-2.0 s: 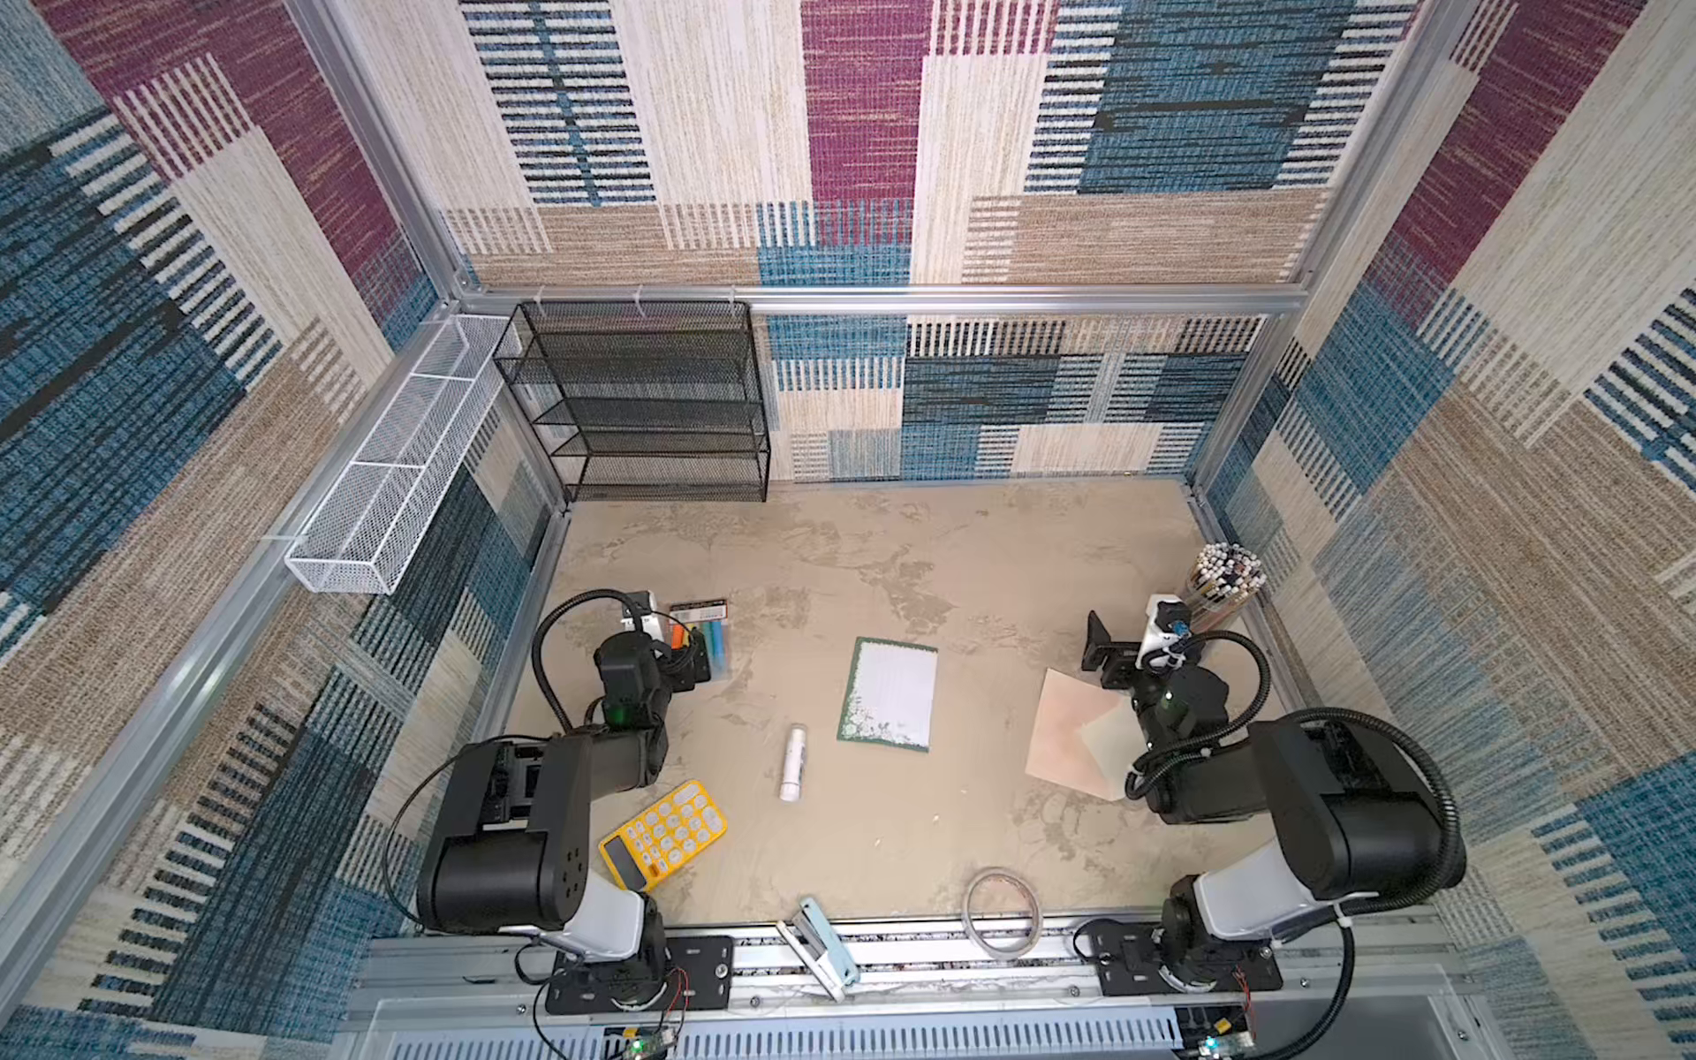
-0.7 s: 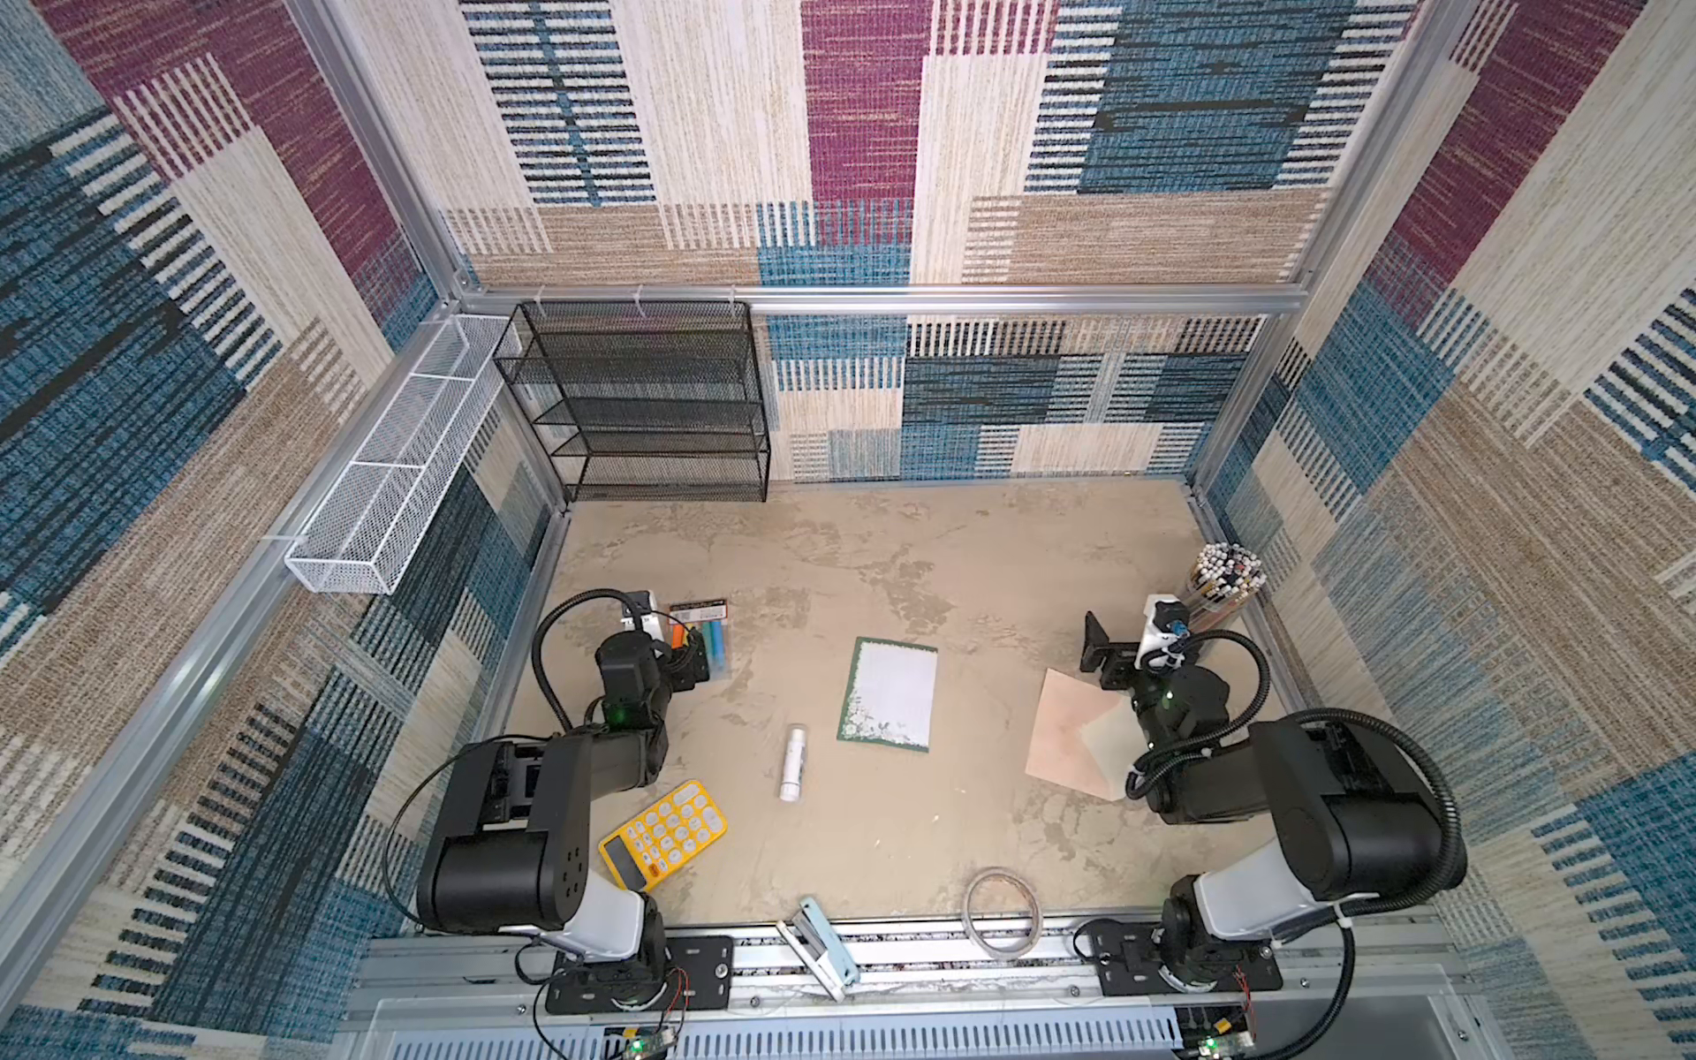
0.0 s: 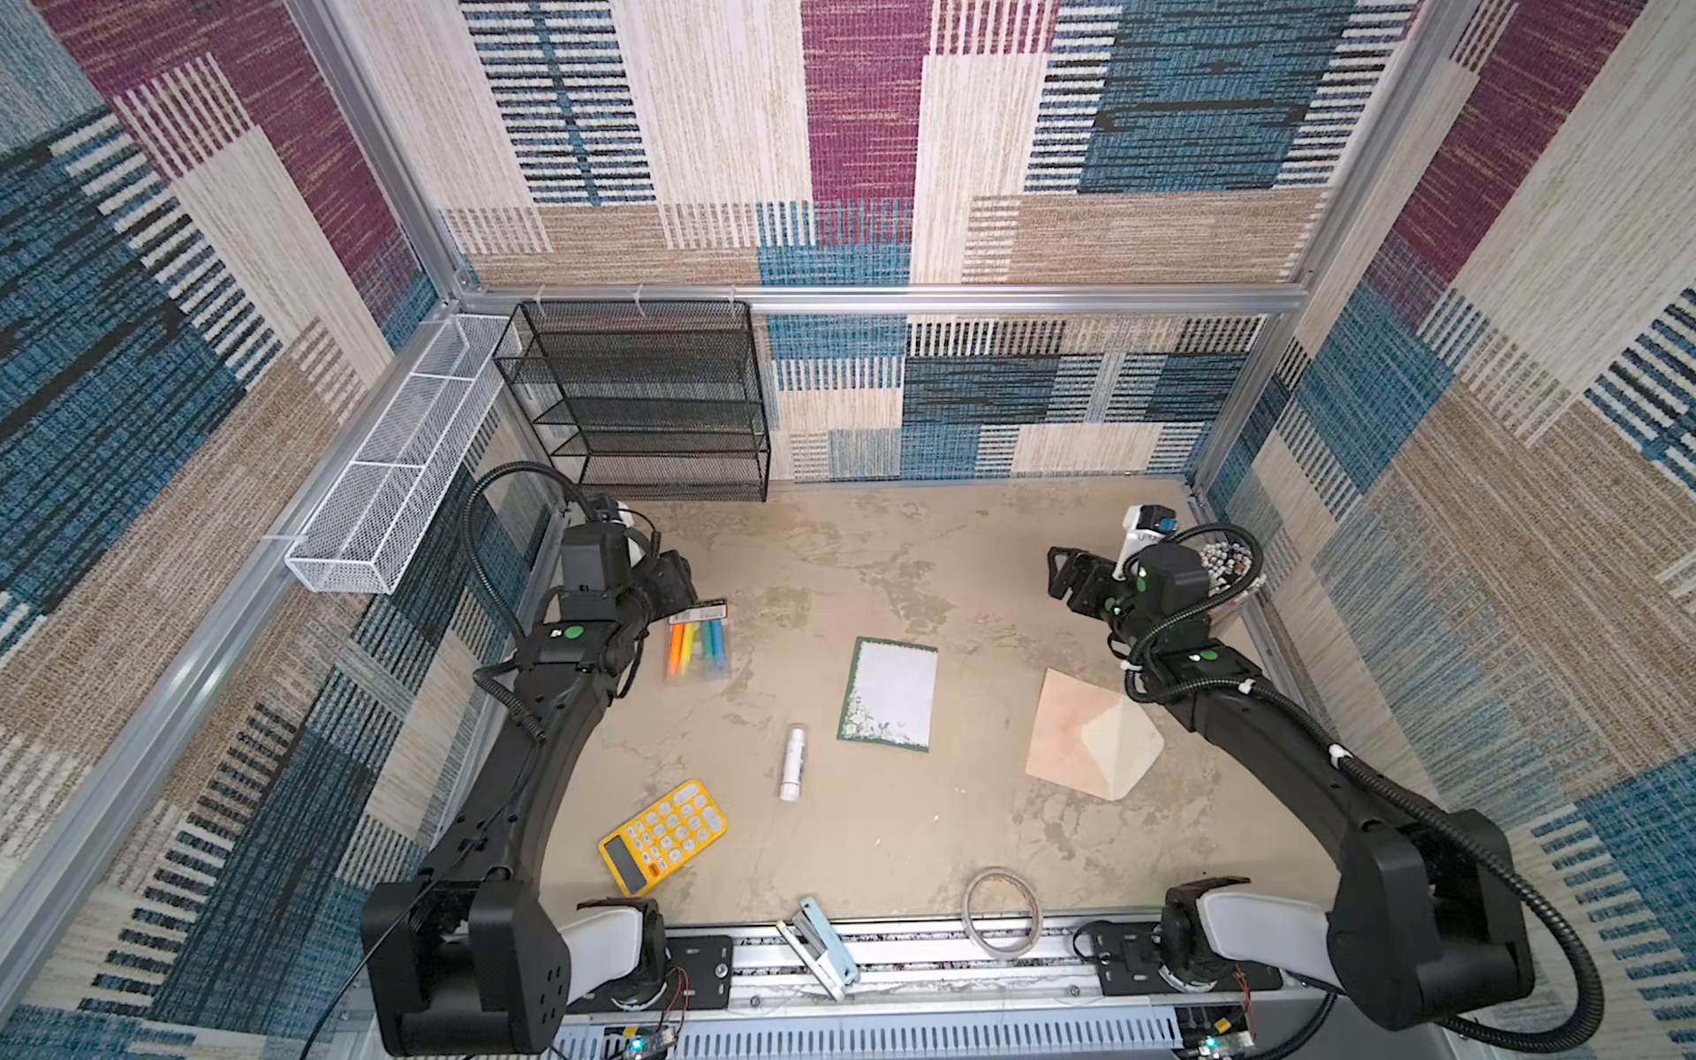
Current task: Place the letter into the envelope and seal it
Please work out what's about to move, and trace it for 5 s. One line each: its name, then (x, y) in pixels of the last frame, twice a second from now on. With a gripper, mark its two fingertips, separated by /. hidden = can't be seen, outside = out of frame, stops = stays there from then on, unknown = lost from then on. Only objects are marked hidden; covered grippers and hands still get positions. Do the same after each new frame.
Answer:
white glue stick: (792, 763) (792, 763) (792, 763) (792, 763) (792, 763) (779, 763) (762, 763) (747, 763) (734, 763) stops
robot's left gripper: (646, 581)/(687, 566) (777, 685)/(813, 672) (802, 707)/(838, 690) (818, 705)/(855, 688) (817, 713)/(854, 697) (818, 737)/(853, 721) (833, 743)/(863, 725) (833, 724)/(862, 707) (844, 701)/(865, 688) (851, 701)/(854, 699) (847, 697)/(847, 697)
robot's right gripper: (1051, 552)/(1103, 569) (949, 622)/(984, 636) (916, 653)/(932, 659) (912, 675)/(915, 676) (883, 695)/(885, 696) (880, 715)/(880, 715) (876, 715)/(876, 715) (875, 714)/(876, 714) (875, 713)/(876, 714) (880, 716)/(881, 716) (886, 696)/(898, 700)

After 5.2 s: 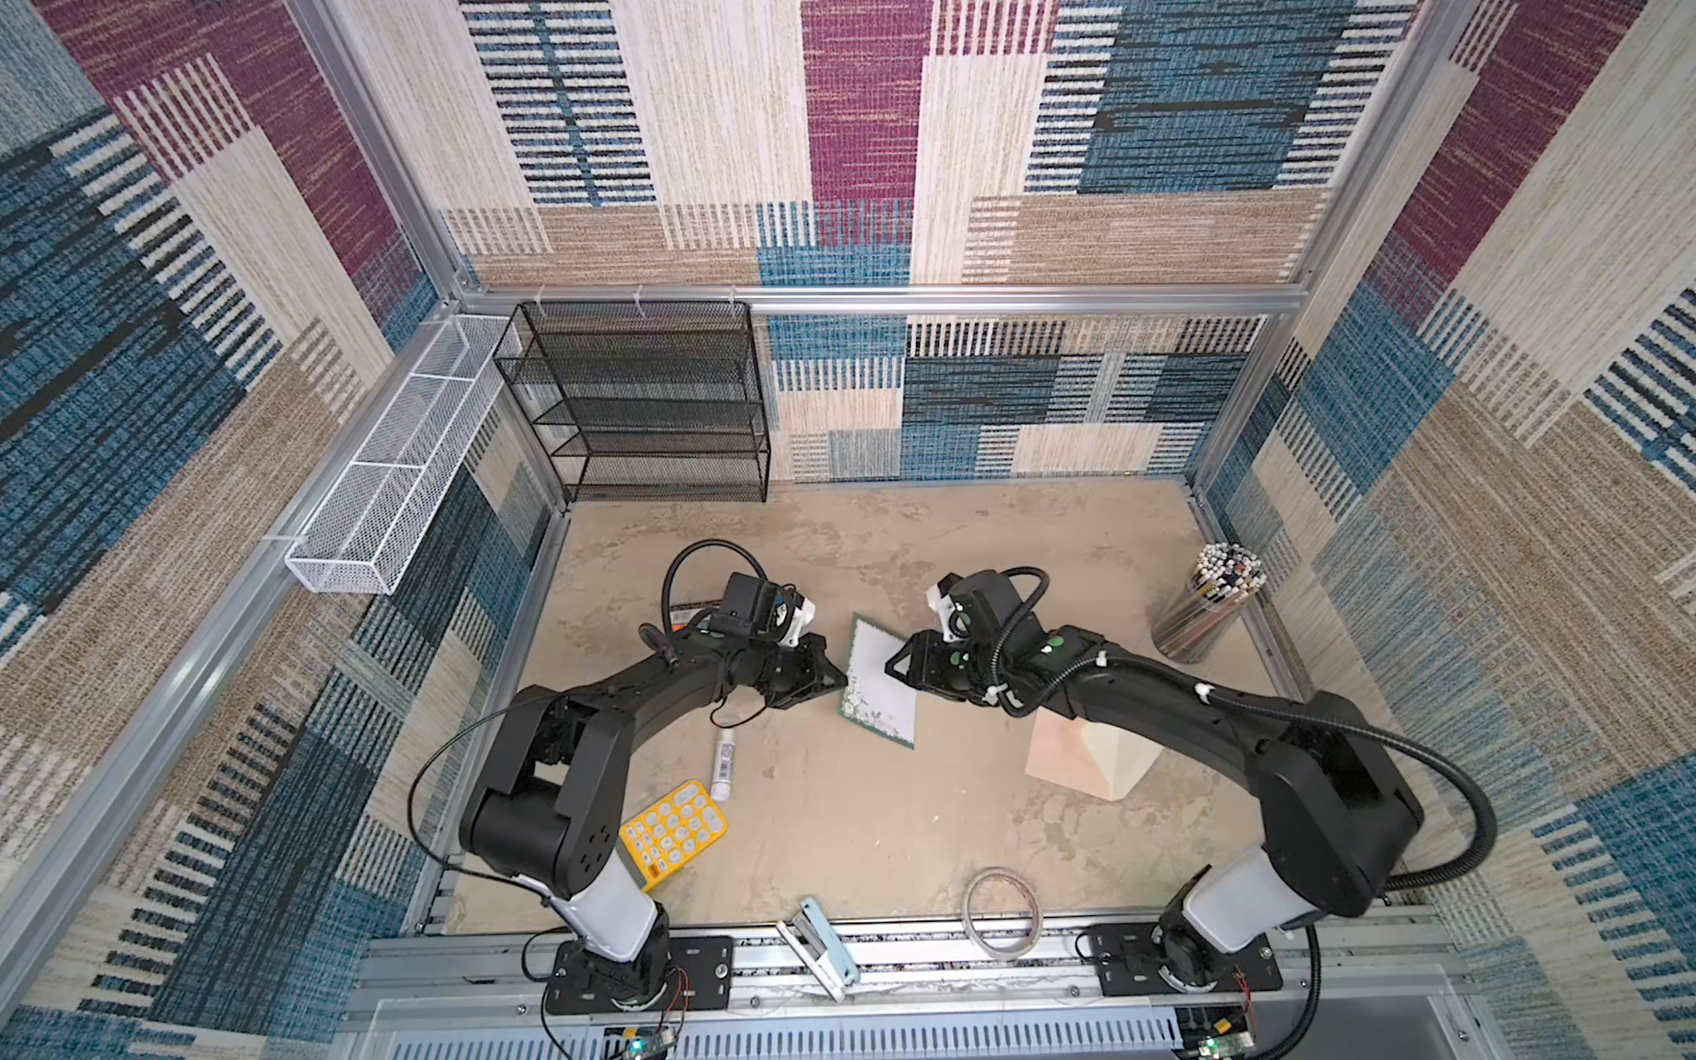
white letter with green floral border: (882, 681) (859, 612) (865, 565) (877, 545) (893, 549) (912, 549) (933, 556) (928, 586) (906, 619) stops
robot's left gripper: (847, 682)/(847, 682) (840, 618)/(840, 618) (840, 563)/(840, 563) (867, 553)/(867, 552) (875, 565)/(875, 565) (876, 581)/(878, 578) (821, 600)/(845, 581) (794, 597)/(827, 590) (808, 602)/(838, 605) (824, 599)/(847, 602) (847, 614)/(857, 617)
robot's right gripper: (887, 668)/(909, 676) (942, 627)/(962, 645) (943, 612)/(954, 638) (926, 589)/(927, 621) (926, 564)/(915, 590) (919, 571)/(919, 571) (943, 565)/(944, 565) (941, 611)/(942, 611) (925, 639)/(926, 638) stops

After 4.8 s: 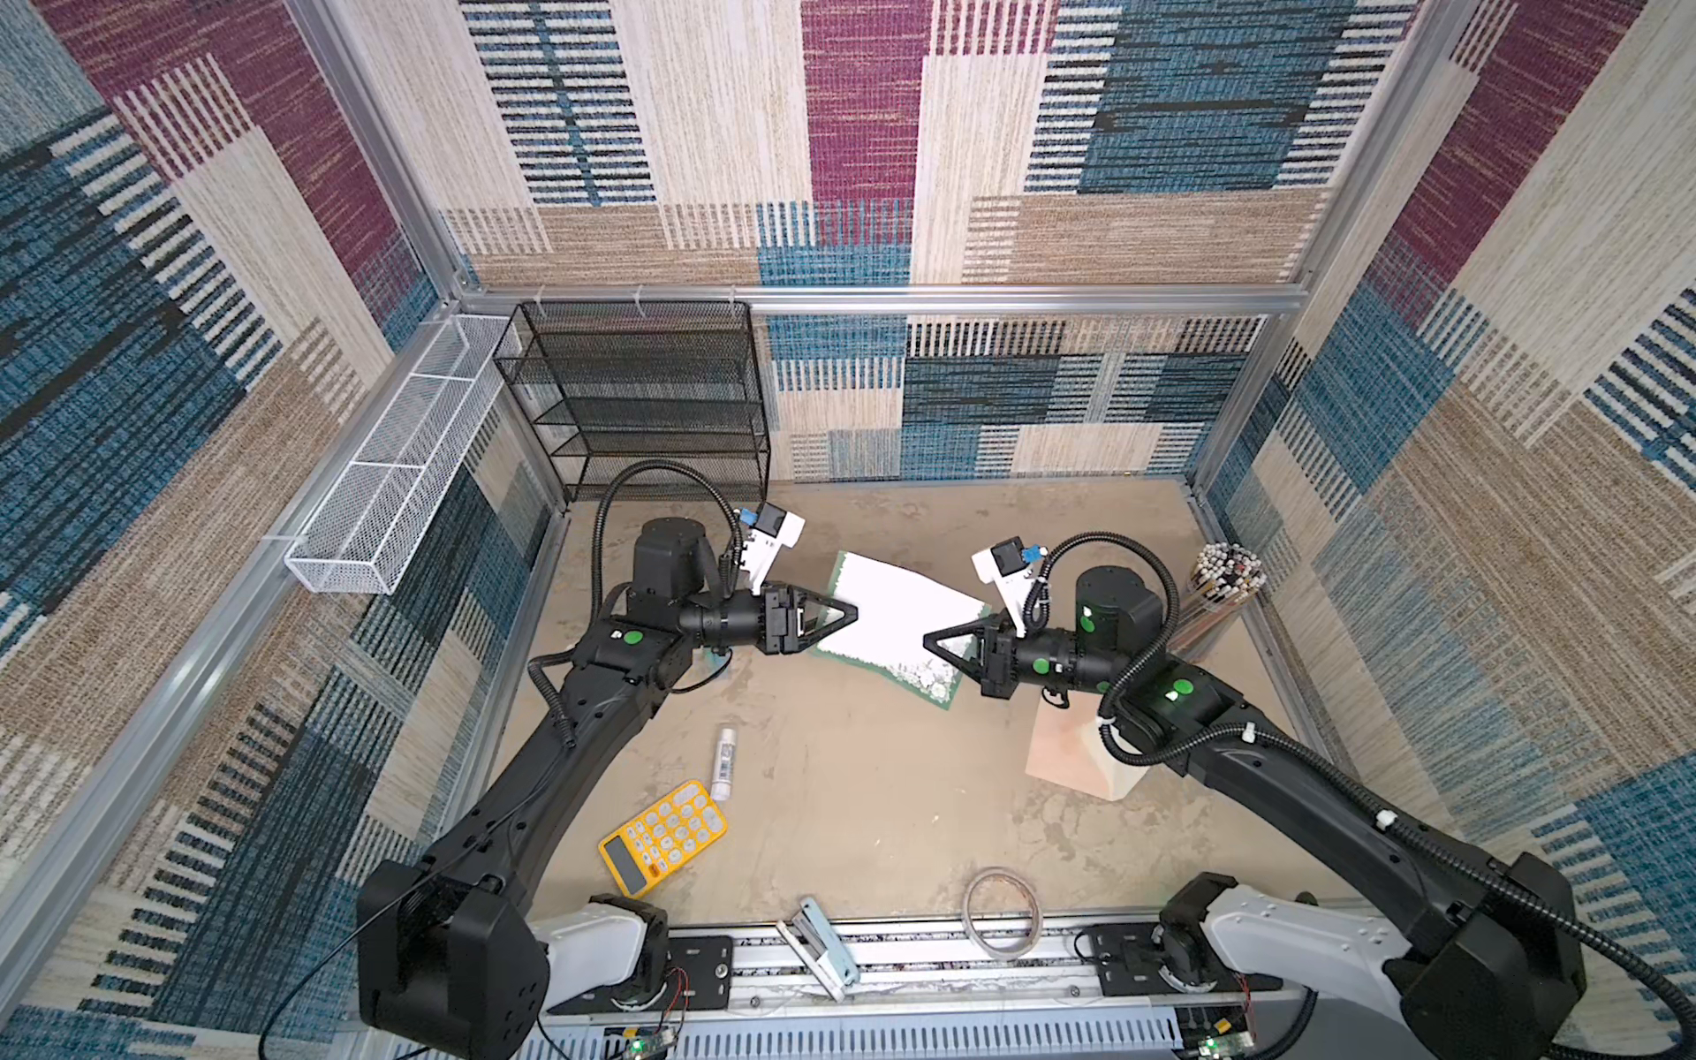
robot's left gripper: (843, 609)/(855, 613) (859, 621)/(873, 628) (868, 631)/(875, 633) (880, 623)/(886, 626) (779, 576)/(790, 573) (814, 597)/(821, 591) (865, 622)/(872, 621) (884, 631)/(891, 631) (892, 630)/(895, 630) stops

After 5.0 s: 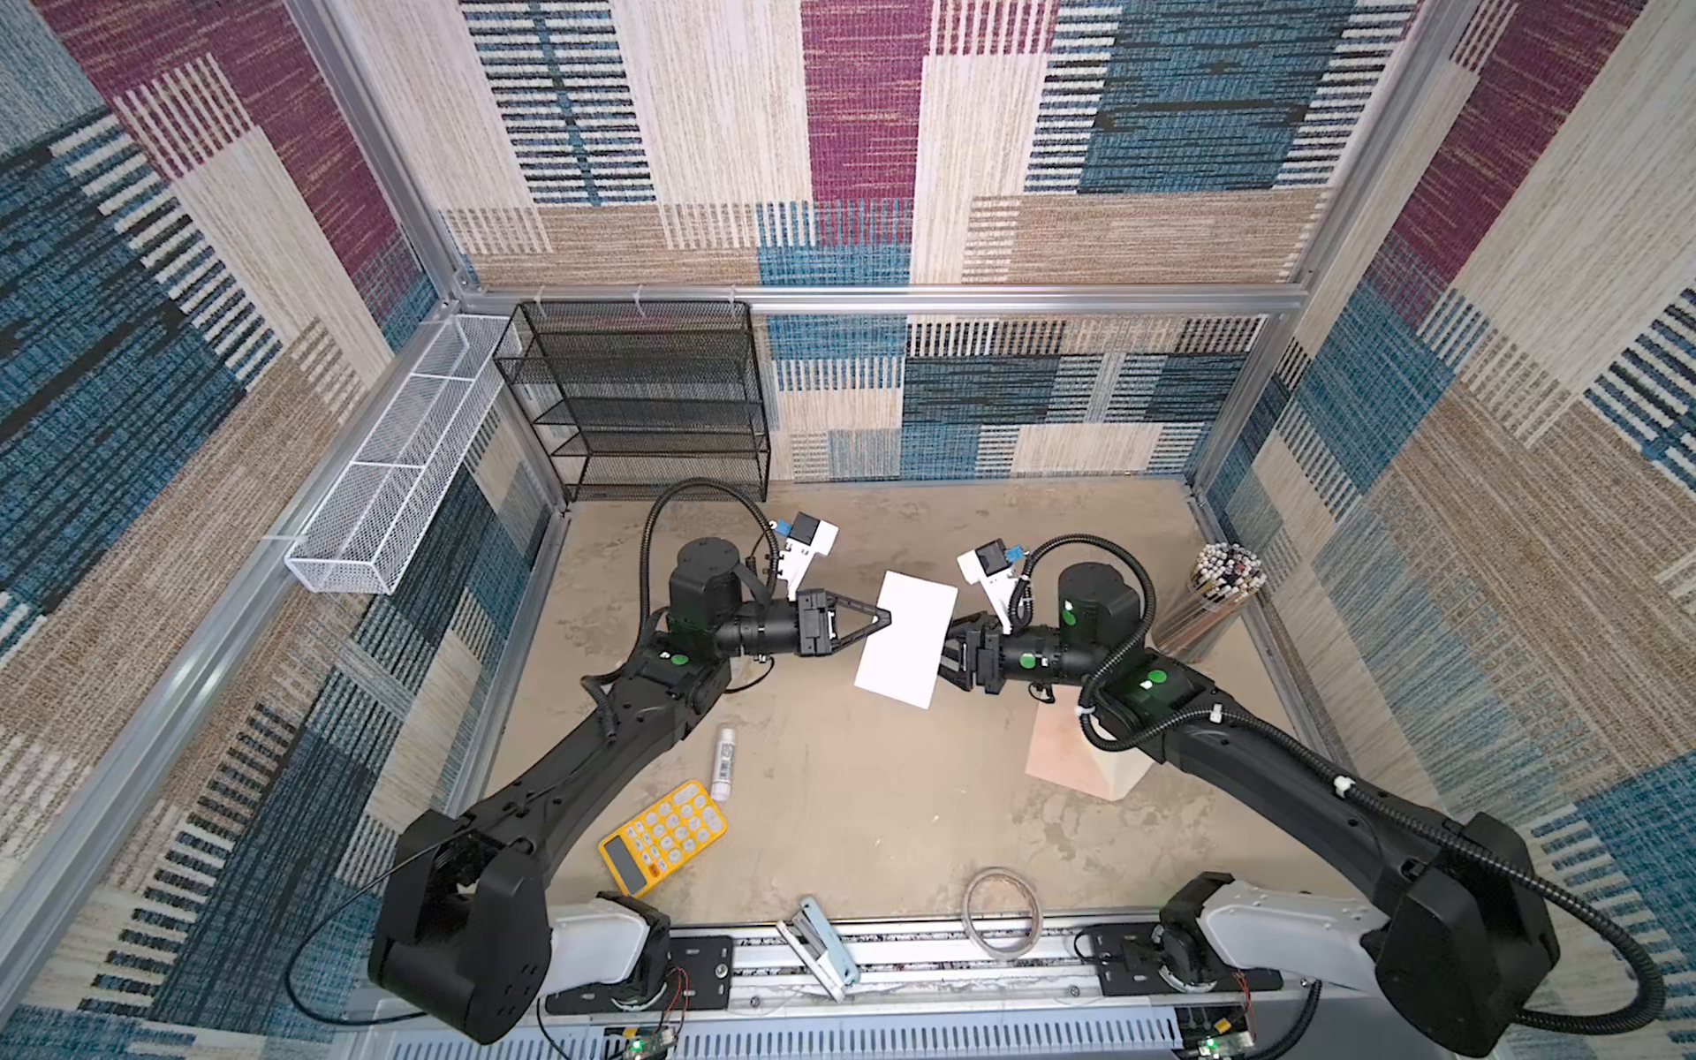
white letter with green floral border: (906, 639) (856, 639) (877, 668) (885, 680) (885, 695) (890, 705) stops
robot's left gripper: (890, 618)/(890, 618) (849, 622)/(850, 622) (873, 665)/(873, 666) (877, 679)/(877, 680) (878, 689)/(878, 690) (880, 672)/(888, 705) (908, 680)/(911, 700) (913, 693)/(913, 695) (907, 693)/(909, 702) (898, 703)/(898, 704) (878, 714)/(878, 716)
robot's right gripper: (907, 648)/(920, 638) (961, 652)/(990, 614) (934, 680)/(946, 624) (920, 696)/(926, 644) (908, 689)/(909, 663) (911, 696)/(911, 695) (913, 700)/(913, 699) (913, 702)/(913, 701) (917, 699)/(917, 697) (925, 699)/(925, 698) (931, 705)/(931, 703)

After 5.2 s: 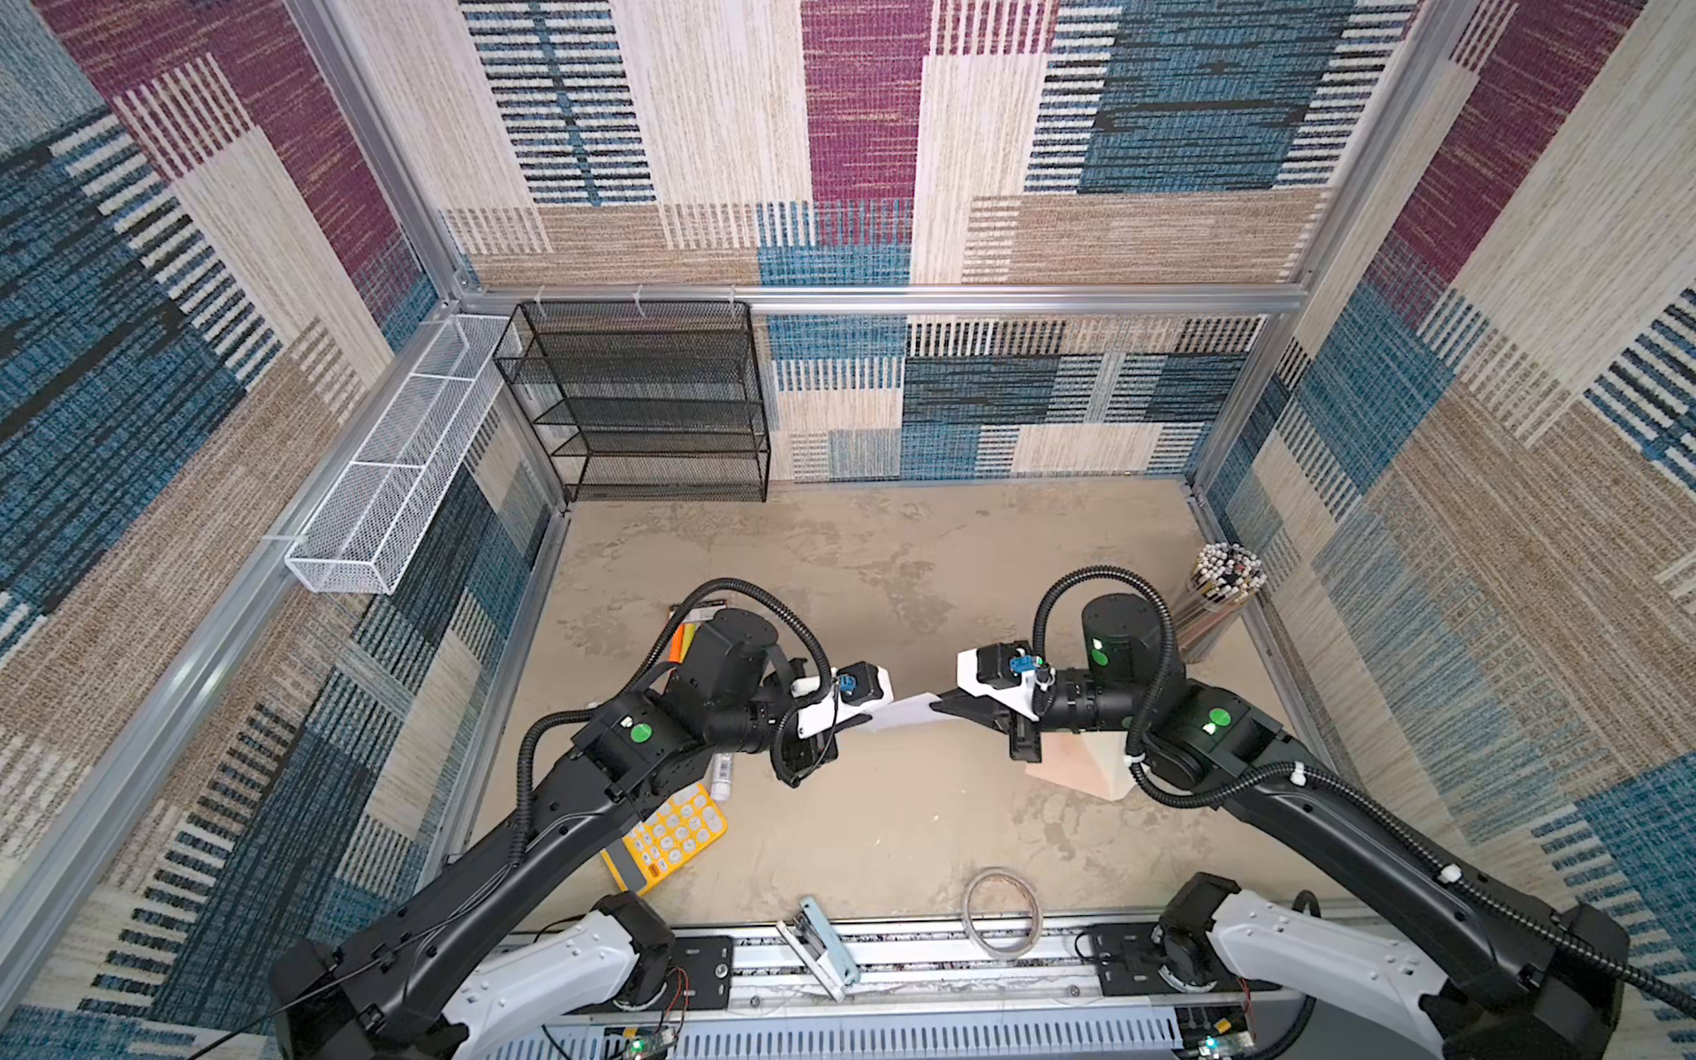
white letter with green floral border: (898, 713) (901, 713) (901, 715) (901, 718) (888, 674) (874, 630) (849, 607) (825, 604) (815, 617) (805, 637) (798, 641)
robot's left gripper: (866, 715)/(867, 717) (848, 721)/(849, 725) (836, 732)/(837, 733) (841, 731)/(841, 731) (838, 713)/(838, 713) (830, 671)/(831, 672) (816, 649)/(817, 649) (810, 646)/(810, 646) (794, 651)/(795, 651) (779, 674)/(779, 674) (768, 684)/(783, 676)
robot's right gripper: (932, 704)/(932, 703) (933, 704)/(933, 703) (934, 705)/(934, 704) (937, 713)/(938, 695) (943, 717)/(956, 647) (954, 688)/(977, 622) (947, 694)/(969, 637) stops

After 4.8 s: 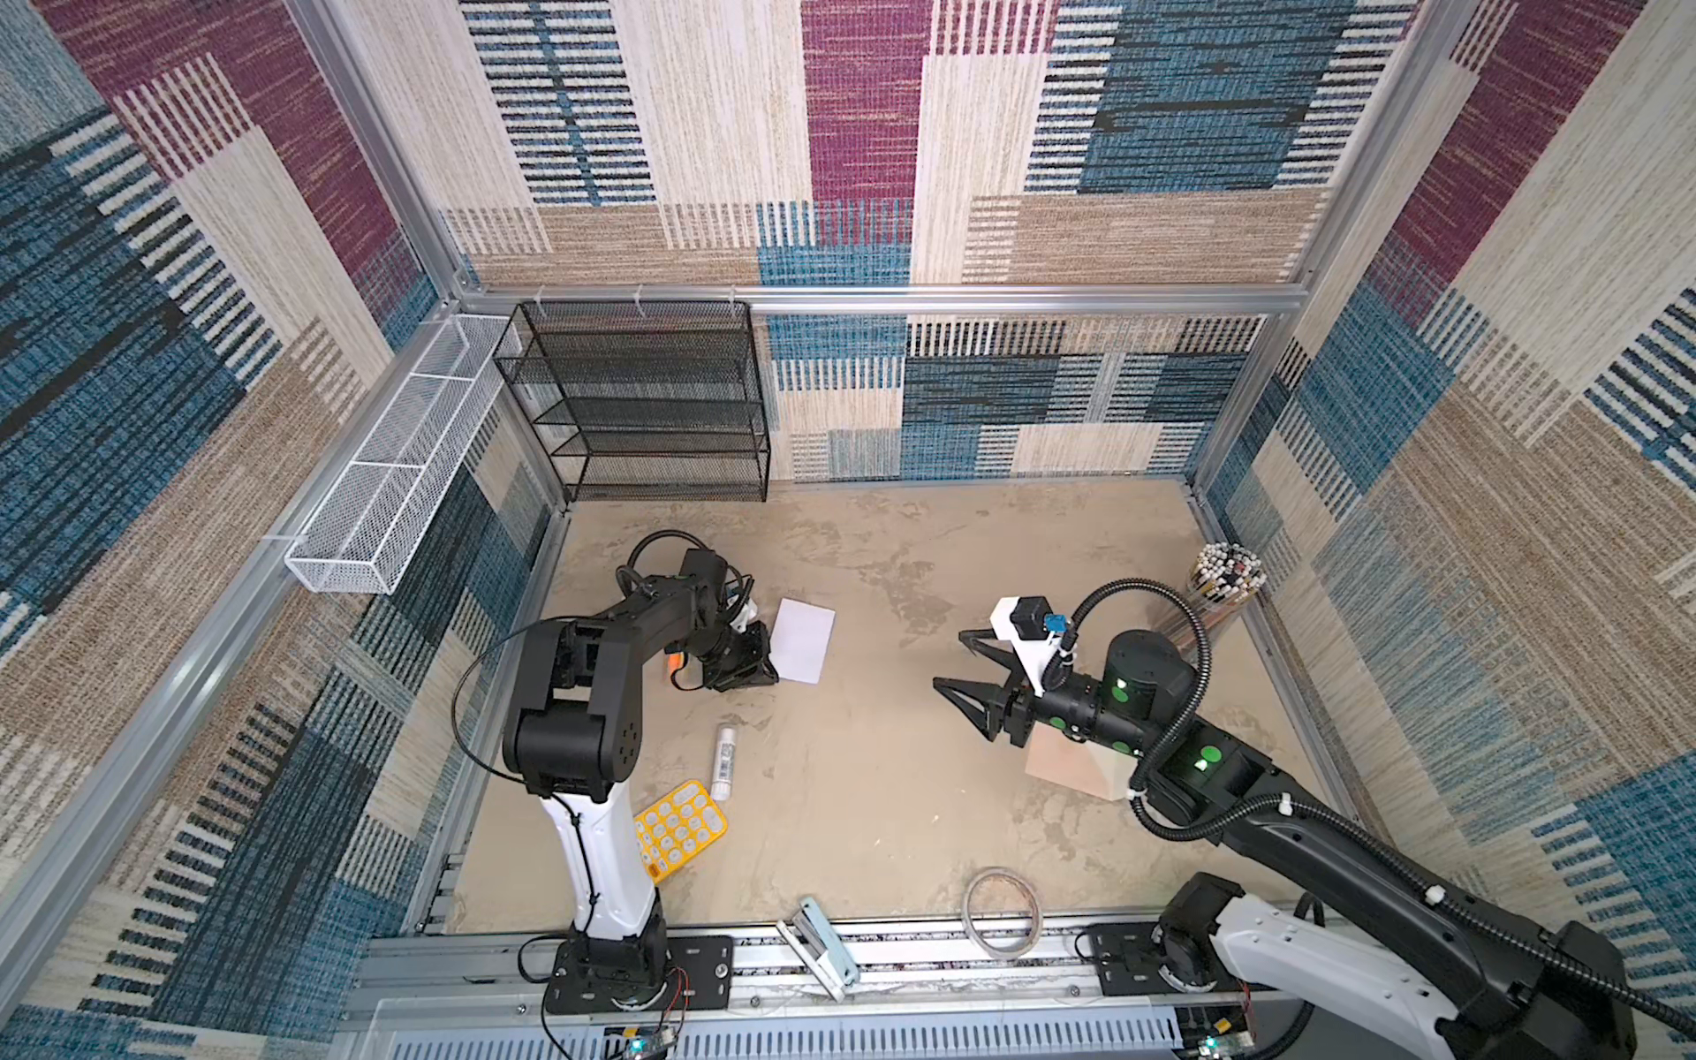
peach envelope: (1092, 737) (1092, 737) (1092, 737) (1092, 737) (1092, 737) (1092, 737) (1092, 737) (1089, 735) (1070, 721) (1015, 693) (933, 665)
robot's left gripper: (773, 681)/(778, 679) (761, 681)/(789, 666) (752, 646)/(780, 634) (732, 630)/(756, 623) (776, 680)/(801, 678) (836, 700)/(861, 699) (856, 703)/(880, 703) (863, 707)/(886, 709) (859, 702)/(883, 705) (826, 702)/(853, 707) (792, 688)/(823, 690)
robot's right gripper: (935, 681)/(960, 639) (935, 681)/(961, 637) (935, 675)/(962, 633) (933, 637)/(970, 618) (1078, 651)/(1117, 673) (1130, 699)/(1168, 733) (1134, 729)/(1173, 772) (1129, 748)/(1148, 770) (1124, 756)/(1127, 759) (1050, 700)/(1050, 700) (968, 672)/(969, 672)

